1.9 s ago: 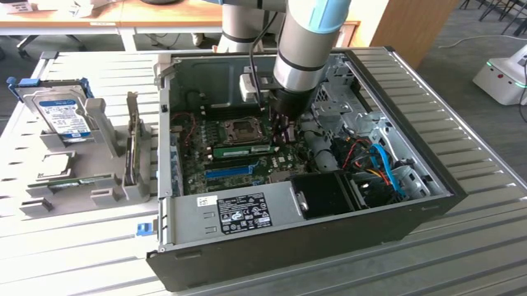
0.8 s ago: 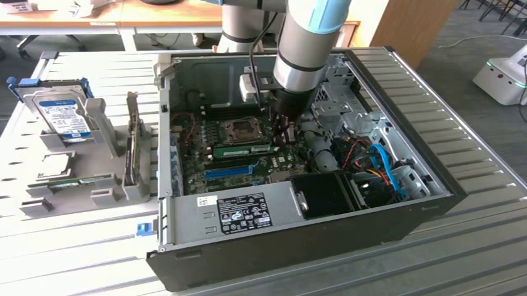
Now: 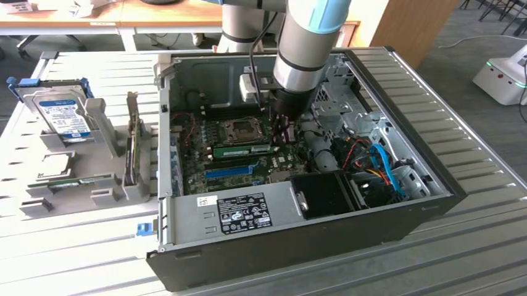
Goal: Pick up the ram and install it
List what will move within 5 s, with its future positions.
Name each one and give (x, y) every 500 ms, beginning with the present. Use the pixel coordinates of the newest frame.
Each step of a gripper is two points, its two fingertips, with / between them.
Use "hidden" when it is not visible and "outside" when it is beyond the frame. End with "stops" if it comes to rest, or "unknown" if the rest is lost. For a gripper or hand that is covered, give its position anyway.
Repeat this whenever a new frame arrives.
robot gripper: (273, 146)/(277, 146) (274, 142)/(278, 141) (274, 139)/(278, 138) (275, 137)/(279, 136) (275, 136)/(279, 135) (275, 136)/(279, 135) (273, 136)/(277, 135) (269, 136)/(273, 136) (263, 137)/(268, 136) (257, 137)/(262, 137) (252, 138)/(256, 137)

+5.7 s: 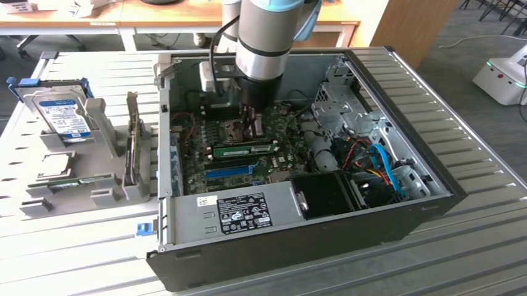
robot gripper: (244, 139)/(248, 138) (239, 139)/(243, 139) (236, 140)/(240, 139) (232, 140)/(236, 140) (230, 141)/(234, 140) (228, 141)/(232, 140) stops

